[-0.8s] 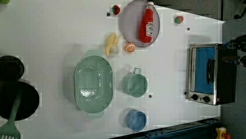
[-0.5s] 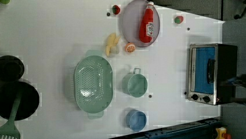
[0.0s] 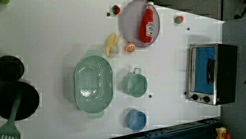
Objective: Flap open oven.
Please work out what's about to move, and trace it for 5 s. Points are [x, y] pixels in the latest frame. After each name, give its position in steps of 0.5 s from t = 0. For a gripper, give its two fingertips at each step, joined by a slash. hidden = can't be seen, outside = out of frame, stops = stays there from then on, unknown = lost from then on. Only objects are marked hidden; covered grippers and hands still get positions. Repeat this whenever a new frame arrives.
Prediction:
blue oven door with black handle: [205, 71] [205, 71] [205, 71] [205, 71] [205, 71] [205, 71] [205, 71] [204, 71] [200, 70] [194, 70] [188, 70]
robot gripper: outside [226, 86]/[229, 90] [227, 80]/[228, 82] [223, 74]/[224, 76] [218, 76]/[219, 78] [216, 73]/[216, 75] [213, 71]/[213, 73] [210, 71]/[210, 73] [203, 71]/[203, 73] [193, 71]/[193, 73] [184, 71]/[184, 73]

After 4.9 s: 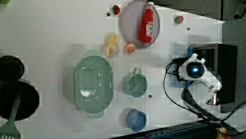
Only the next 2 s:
blue oven door with black handle: [189, 70] [186, 70] stops
robot gripper: [186, 71]/[186, 73] [180, 71]/[180, 73] [179, 66]/[179, 69] [198, 62]/[199, 64] [216, 63]/[218, 66]

